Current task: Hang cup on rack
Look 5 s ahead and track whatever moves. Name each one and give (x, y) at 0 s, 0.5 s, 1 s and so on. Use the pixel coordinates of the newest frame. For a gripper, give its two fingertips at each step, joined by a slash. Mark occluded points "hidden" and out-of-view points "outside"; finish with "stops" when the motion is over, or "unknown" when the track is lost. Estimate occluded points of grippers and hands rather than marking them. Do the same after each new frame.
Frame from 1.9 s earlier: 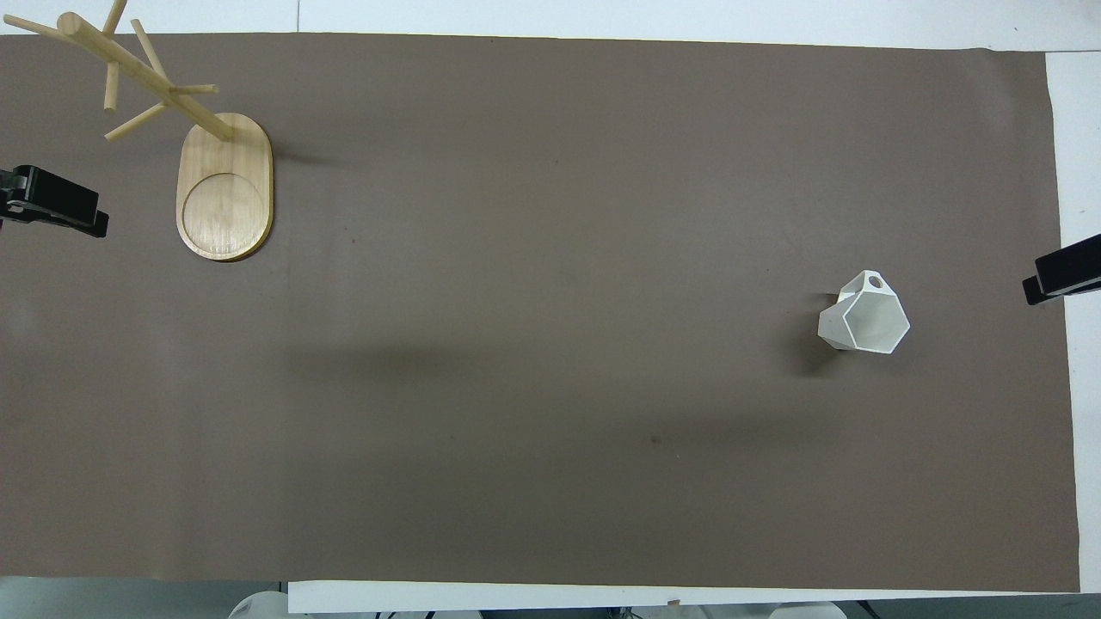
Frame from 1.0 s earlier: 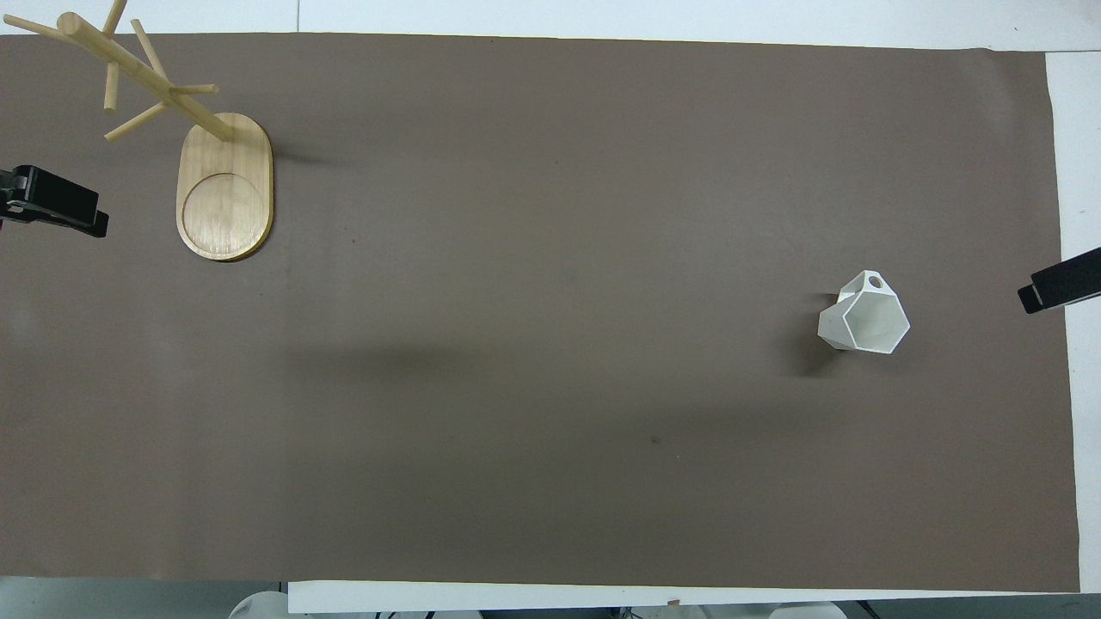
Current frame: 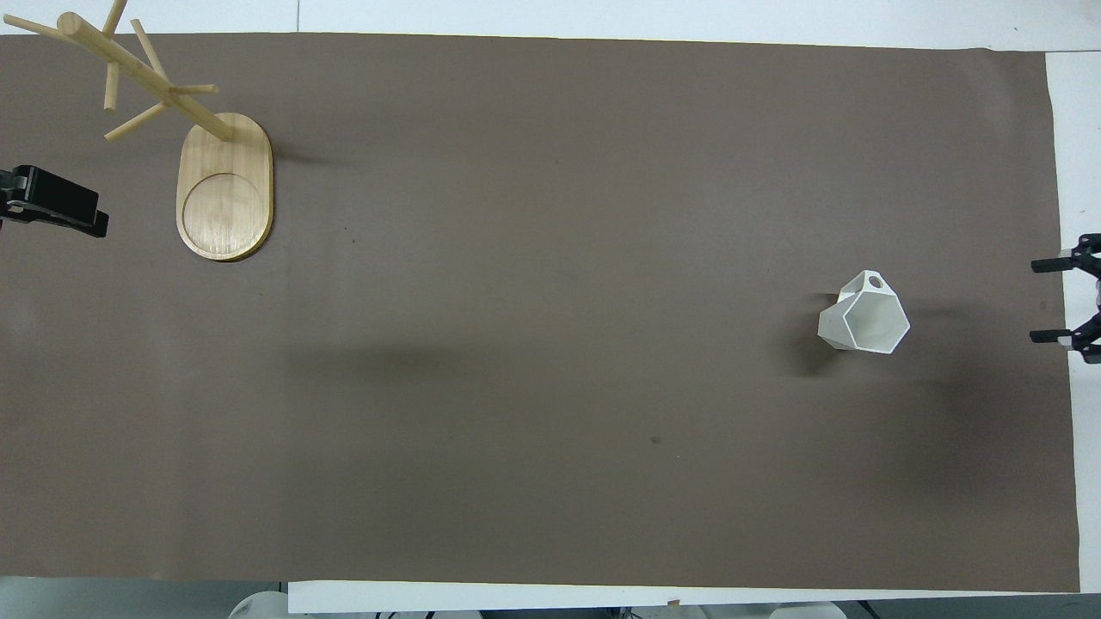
white faceted cup: (864, 315) (864, 315) (864, 315) (864, 315) (864, 315) (864, 315) (864, 315) (861, 313) (855, 309) (787, 264) (666, 234)
robot's left gripper: (92, 224)/outside (92, 224)/outside (92, 224)/outside (92, 224)/outside (94, 224)/outside (92, 224)/outside (82, 224)/outside (76, 224)/outside (75, 223)/outside (96, 218)/outside (319, 213)/(233, 241)
robot's right gripper: (1036, 268)/(1035, 333) (924, 297)/(926, 358) (888, 310)/(888, 372) (876, 295)/(874, 357) (867, 292)/(863, 353) (856, 293)/(850, 354) (848, 292)/(842, 353) (838, 293)/(833, 353) (832, 293)/(828, 344) (755, 252)/(762, 310) (626, 216)/(623, 279)

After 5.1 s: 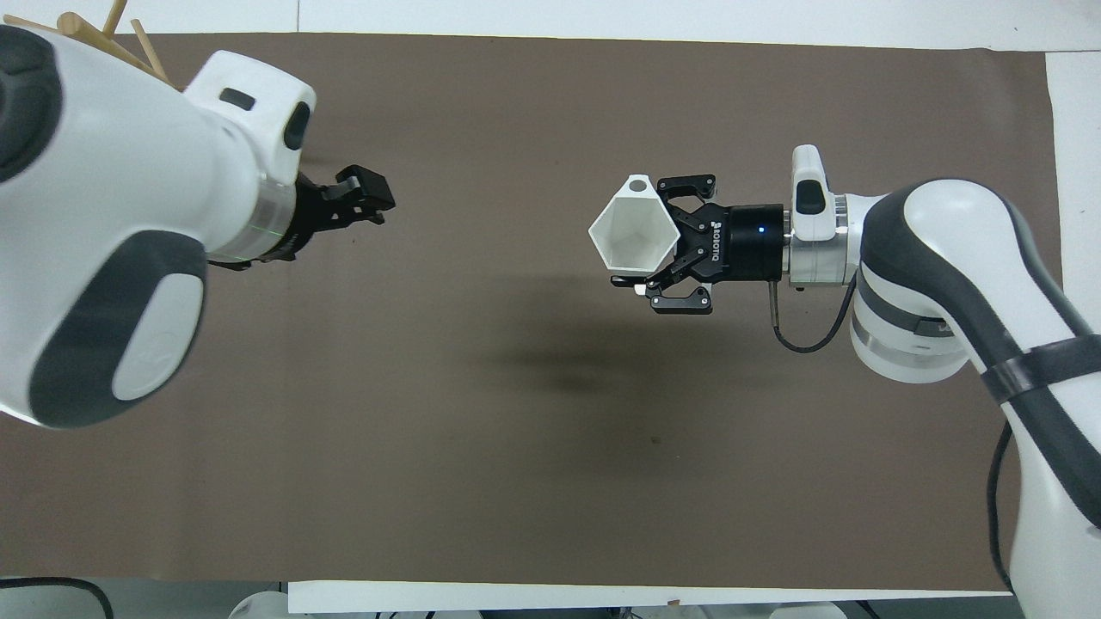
white faceted cup: (635, 229) (599, 230) (599, 230) (602, 228) (605, 226) (600, 222) (585, 173) (558, 121) (474, 119) (378, 102) (311, 88)
robot's left gripper: (368, 212)/(286, 246) (489, 191)/(418, 234) (549, 200)/(474, 238) (586, 219)/(519, 245) (576, 248)/(572, 250) (574, 246)/(570, 247) (560, 219)/(557, 221) (545, 151)/(543, 154) (456, 146)/(455, 149) (364, 129)/(363, 131) (293, 108)/(292, 111)
robot's right gripper: (614, 215)/(610, 277) (585, 216)/(577, 277) (587, 214)/(578, 275) (588, 213)/(579, 274) (593, 210)/(584, 271) (601, 207)/(591, 281) (743, 233)/(749, 306) (906, 250)/(920, 323) (977, 219)/(970, 292) (1065, 248)/(1000, 290) outside/(1026, 299)

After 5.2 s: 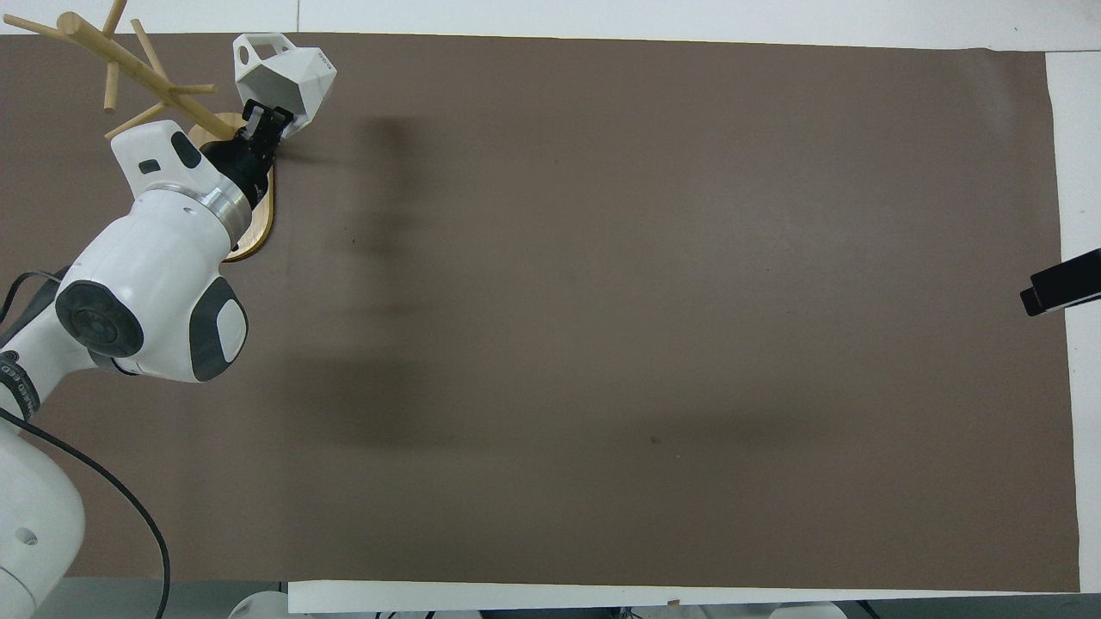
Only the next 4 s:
white faceted cup: (286, 83) (278, 103) (250, 105) (227, 111) (215, 117) stops
robot's left gripper: (280, 110)/(280, 113) (276, 132)/(276, 135) (246, 131)/(245, 134) (225, 143)/(225, 146) (206, 125)/(202, 167) (140, 167)/(117, 232) (131, 220)/(61, 260) (119, 246)/(33, 249) (91, 240)/outside

